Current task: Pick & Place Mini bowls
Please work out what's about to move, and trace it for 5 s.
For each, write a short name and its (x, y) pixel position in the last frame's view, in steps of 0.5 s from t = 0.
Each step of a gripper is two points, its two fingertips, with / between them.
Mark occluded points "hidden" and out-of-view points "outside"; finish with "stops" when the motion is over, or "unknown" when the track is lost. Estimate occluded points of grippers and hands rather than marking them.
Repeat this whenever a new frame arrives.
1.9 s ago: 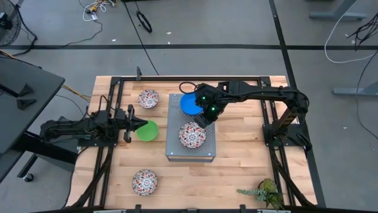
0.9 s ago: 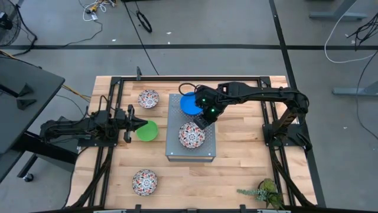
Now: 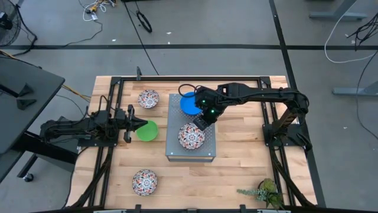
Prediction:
robot's right gripper: (199, 128)/(200, 127) (198, 128)/(201, 127) (197, 129)/(201, 125) (199, 125)/(203, 122) (205, 114)/(208, 109) (218, 105)/(219, 102) (227, 94)/(227, 94) (223, 98)/(223, 98) (229, 107)/(229, 107) (244, 103)/(244, 103) (253, 102)/(253, 102)

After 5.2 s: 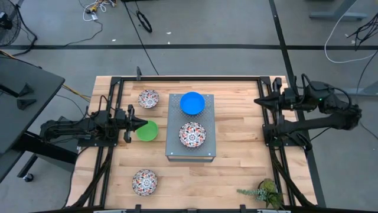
robot's right gripper: (254, 101)/(254, 101) (259, 99)/(259, 99) (259, 99)/(259, 99) (259, 99)/(259, 99) (259, 99)/(259, 99) (267, 95)/(267, 95) (278, 95)/(278, 95) (286, 96)/(286, 96) (286, 101)/(286, 101) stops

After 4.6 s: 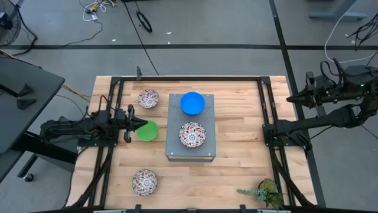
robot's left gripper: (148, 122)/(148, 122) (147, 120)/(147, 121) (145, 116)/(145, 116) (144, 114)/(144, 114) (143, 113)/(143, 113) (140, 105)/(140, 113) (137, 99)/(138, 109) (142, 97)/(144, 106) (144, 90)/(147, 98) (140, 86)/(147, 89) (141, 90)/(148, 91)

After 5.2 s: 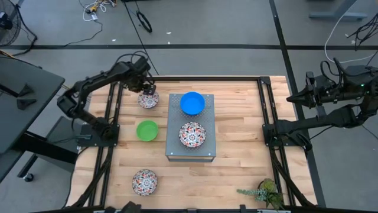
robot's left gripper: (141, 92)/(149, 94) (139, 93)/(146, 94) (138, 92)/(145, 93) (140, 94)/(147, 95) (139, 92)/(145, 95) (139, 92)/(145, 95) (140, 95)/(143, 96) (142, 96)/(142, 96) (140, 95)/(140, 96) (137, 92)/(137, 92) (140, 91)/(140, 91)

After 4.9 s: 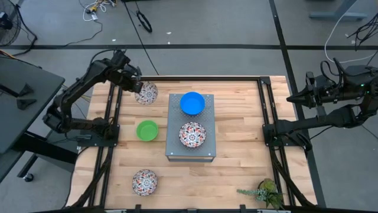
floral patterned mini bowl: (146, 93) (152, 91) (160, 104) (169, 117) (179, 124) (189, 128) (196, 125) (202, 122) (202, 121) (198, 126) (194, 130)
robot's left gripper: (139, 91)/(140, 91) (146, 87)/(147, 87) (152, 95)/(153, 95) (164, 111)/(164, 111) (177, 121)/(177, 122) (183, 123)/(184, 123) (189, 122)/(189, 122) (196, 115)/(197, 115) (196, 117)/(196, 117) (190, 121)/(191, 121) (187, 127)/(187, 127)

